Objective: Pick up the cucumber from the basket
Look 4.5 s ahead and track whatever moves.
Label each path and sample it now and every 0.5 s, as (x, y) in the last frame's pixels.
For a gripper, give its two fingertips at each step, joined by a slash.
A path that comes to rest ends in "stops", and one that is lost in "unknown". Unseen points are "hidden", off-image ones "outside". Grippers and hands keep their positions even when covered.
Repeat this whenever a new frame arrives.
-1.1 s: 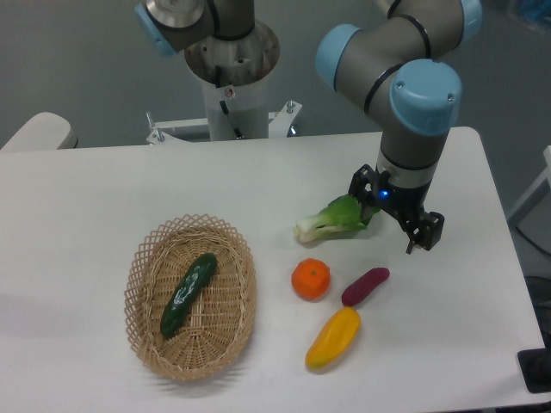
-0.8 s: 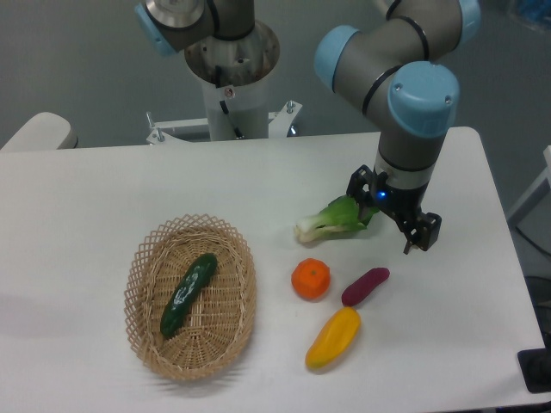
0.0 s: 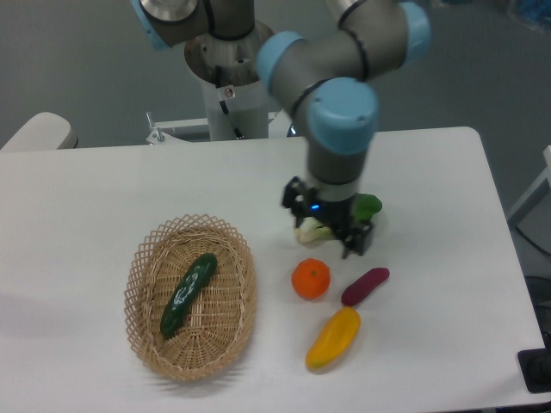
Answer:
dark green cucumber: (188, 294) (188, 294) (188, 294) (188, 294) (188, 294) (186, 295) (188, 300) (251, 301) (353, 262) (400, 242)
robot gripper: (298, 226)/(345, 256) (213, 244)/(262, 266) (172, 265)/(222, 282) (163, 277)/(209, 293) (171, 284)/(201, 294) (177, 288)/(197, 295) (180, 293)/(199, 301) (243, 293)/(263, 300) (346, 254)/(365, 261) (395, 233)/(413, 243)

